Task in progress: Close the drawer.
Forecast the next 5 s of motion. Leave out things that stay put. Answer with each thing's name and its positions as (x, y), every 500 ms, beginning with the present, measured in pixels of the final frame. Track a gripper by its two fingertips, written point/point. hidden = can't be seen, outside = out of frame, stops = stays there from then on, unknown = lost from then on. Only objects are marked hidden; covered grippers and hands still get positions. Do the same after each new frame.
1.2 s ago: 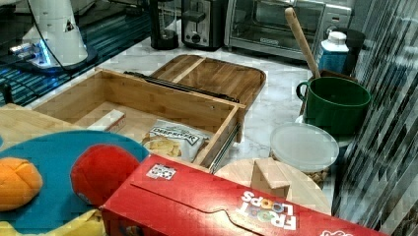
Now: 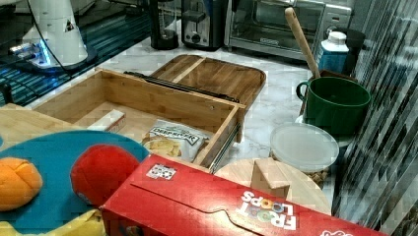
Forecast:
wooden drawer with black handle: (141, 120) (141, 120) (141, 120) (141, 120) (141, 120) (141, 120) (137, 123) (127, 131) (108, 145) (84, 165) (81, 167)
Deep River chip bag: (173, 142) (173, 142) (173, 142) (173, 142) (173, 142) (173, 142) (169, 145) (159, 155) (152, 161) hidden hidden
robot gripper: outside outside (201, 49)/(204, 49) (198, 64)/(201, 64) (195, 80)/(198, 80) (181, 86)/(184, 86) (169, 93)/(173, 93) (160, 101)/(164, 102) (146, 119)/(150, 119) (129, 141)/(133, 141) (126, 139)/(130, 140)

